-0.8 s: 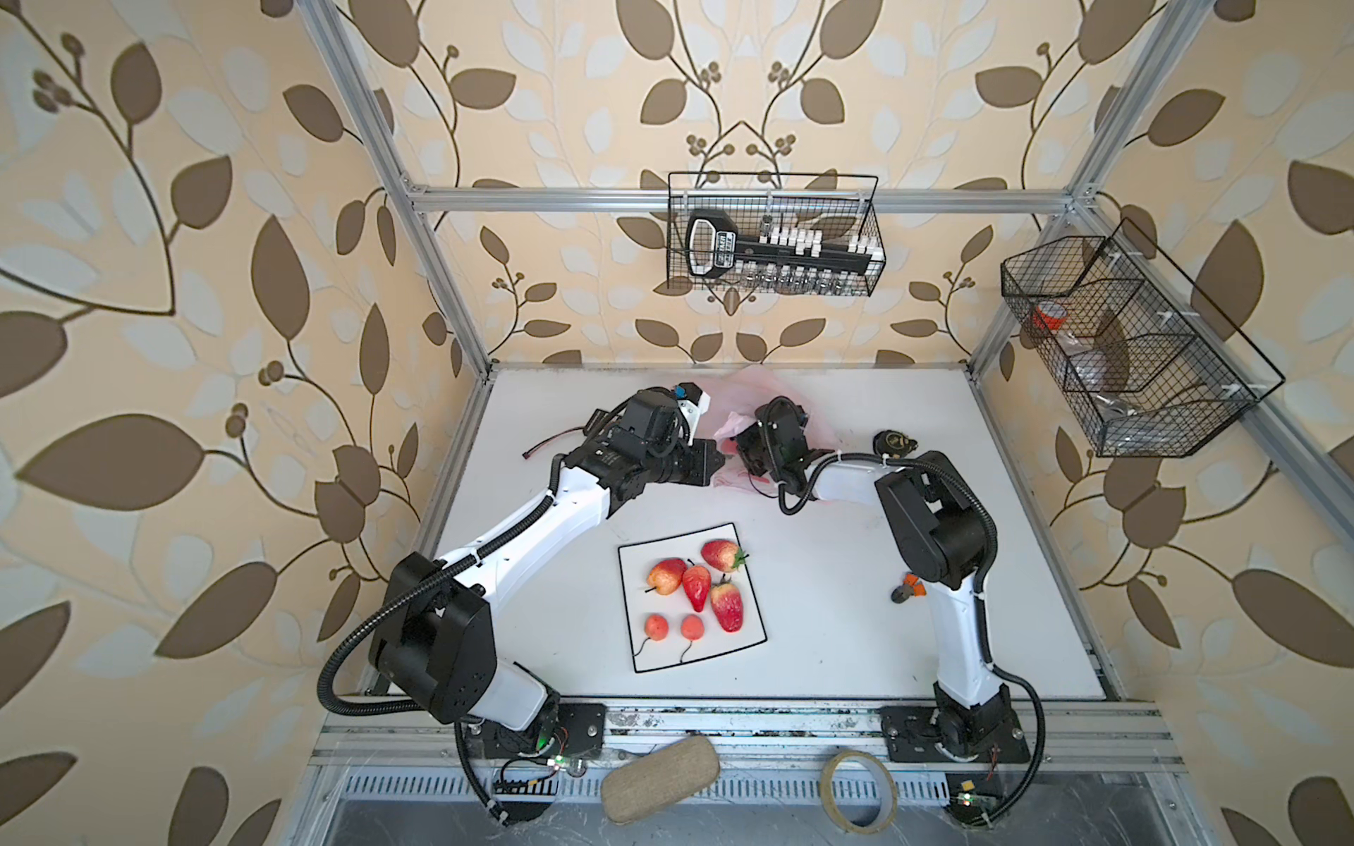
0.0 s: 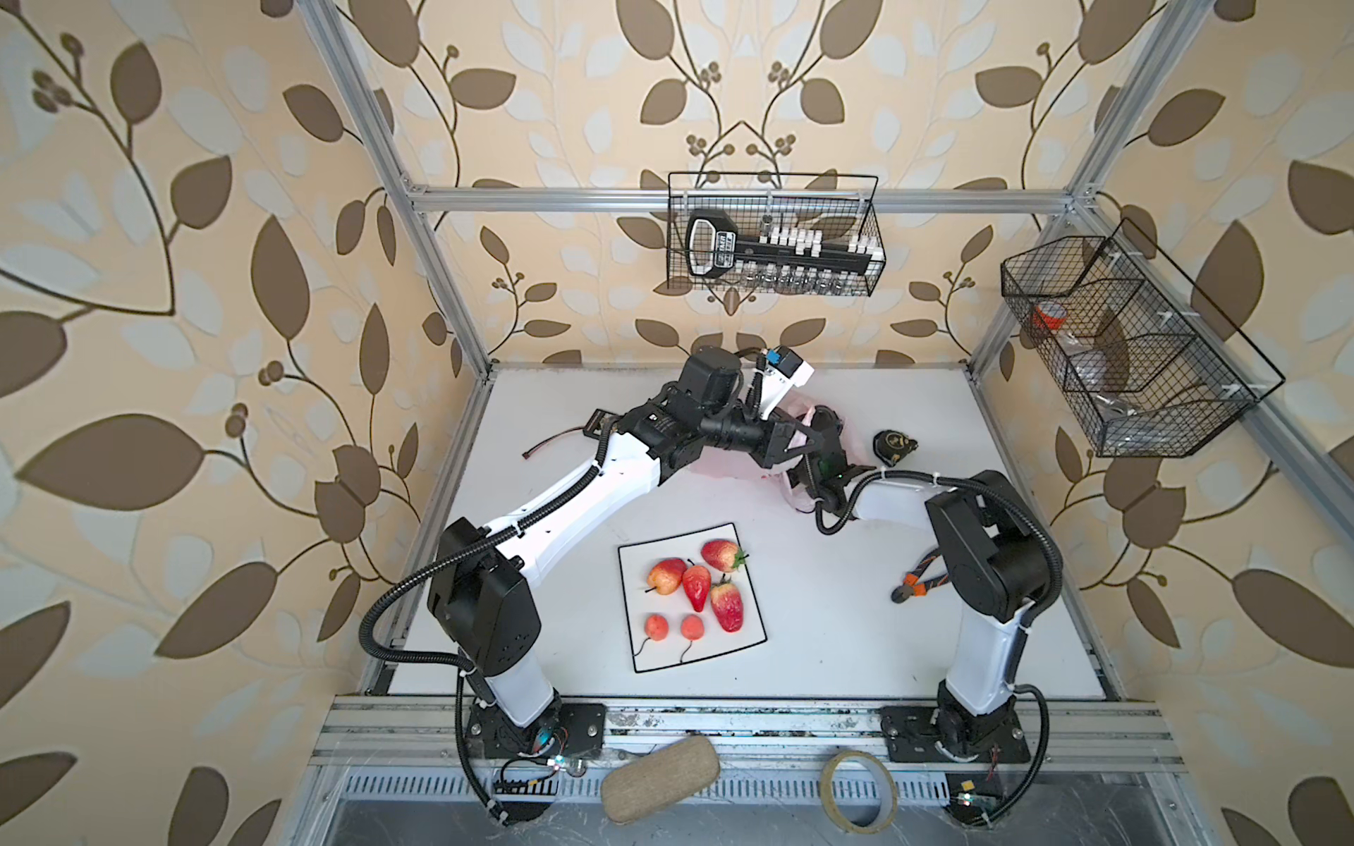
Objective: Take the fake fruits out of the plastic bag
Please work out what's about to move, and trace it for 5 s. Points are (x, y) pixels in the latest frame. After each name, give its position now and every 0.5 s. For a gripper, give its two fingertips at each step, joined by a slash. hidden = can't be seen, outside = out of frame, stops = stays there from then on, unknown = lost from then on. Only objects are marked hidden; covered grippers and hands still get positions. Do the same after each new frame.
pink plastic bag: (757, 440) (776, 448) (762, 446) (762, 446) (763, 445) (770, 441) (797, 434) (797, 446) (802, 449) (805, 454) (793, 446)
red fake strawberry: hidden (762, 463) (766, 465) (766, 465) (769, 464) (770, 461) hidden (805, 490) (818, 486) (840, 484) hidden
left gripper: (806, 453)/(810, 434) (745, 474)/(745, 465) (738, 472)/(741, 463) (671, 470)/(697, 427) (689, 475)/(708, 432) (708, 444)/(717, 432) (756, 404)/(758, 394) (748, 419)/(751, 410) (752, 424)/(754, 416) (760, 437)/(764, 428) (743, 438)/(748, 426)
right gripper: (789, 459)/(795, 480) (764, 453)/(772, 474) (764, 455)/(774, 476) (764, 455)/(774, 476) (765, 453)/(776, 474) (769, 452)/(782, 474) (805, 466)/(817, 489) (812, 479)/(822, 502) (823, 479)/(835, 492) (826, 480)/(845, 472) (798, 460)/(816, 460)

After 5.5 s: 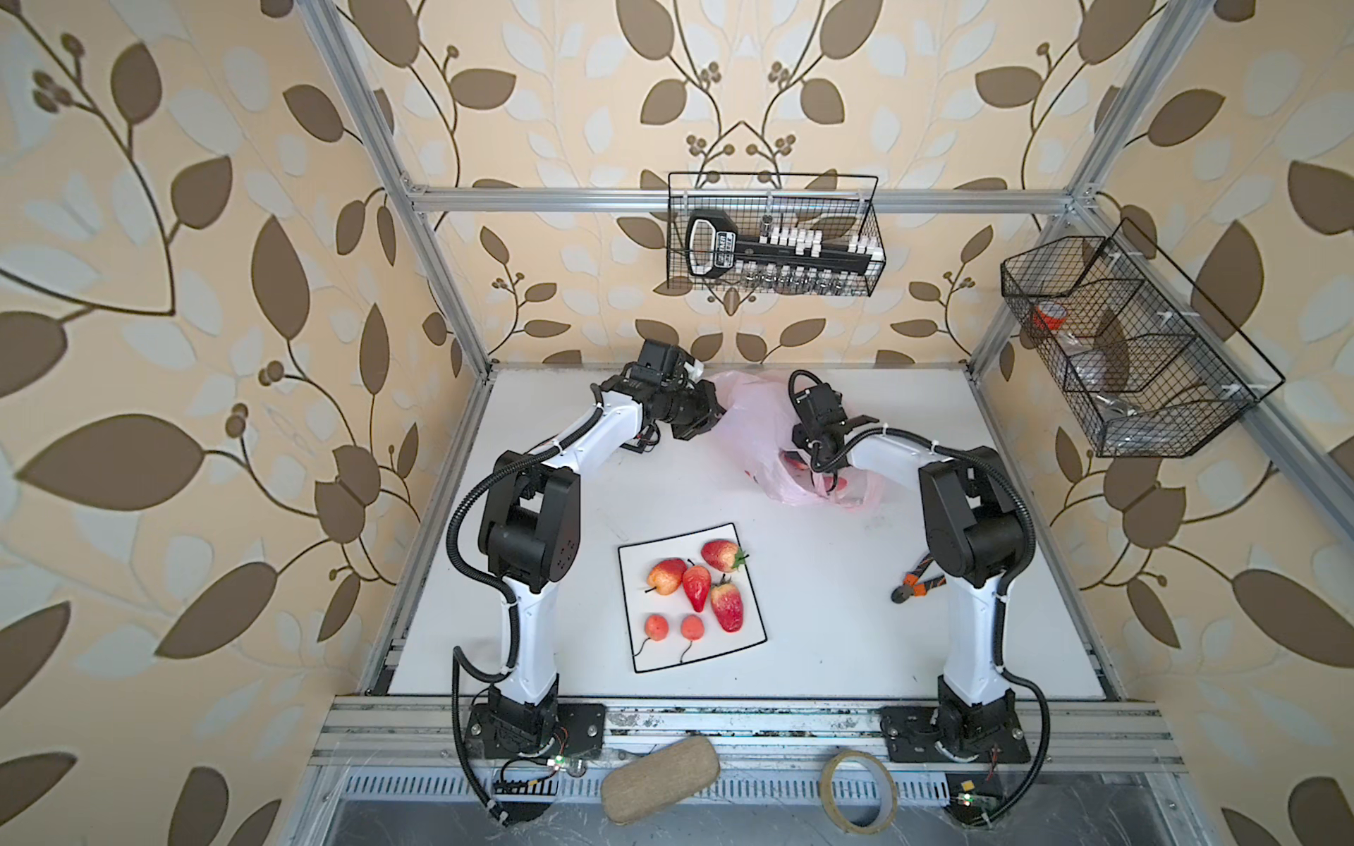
red fake strawberry: (800, 463) (812, 459) (836, 461) (799, 486) hidden hidden hidden (679, 605) stops
left gripper: (717, 421)/(724, 408) (717, 429)/(724, 419) (707, 423)/(713, 412) (698, 436)/(725, 409) (693, 407)/(717, 386) (639, 428)/(652, 410) (605, 452)/(616, 435) (597, 457)/(609, 442) (573, 474)/(594, 470) (569, 491)/(595, 490) (567, 505)/(597, 503)
right gripper: (793, 450)/(810, 470) (804, 448)/(817, 470) (836, 448)/(836, 474) (799, 472)/(801, 500) (718, 539)/(723, 565) (676, 581)/(686, 604) (667, 590)/(680, 613) (669, 592)/(681, 613) (824, 499)/(847, 503) (885, 497)/(911, 499) (889, 497)/(916, 502)

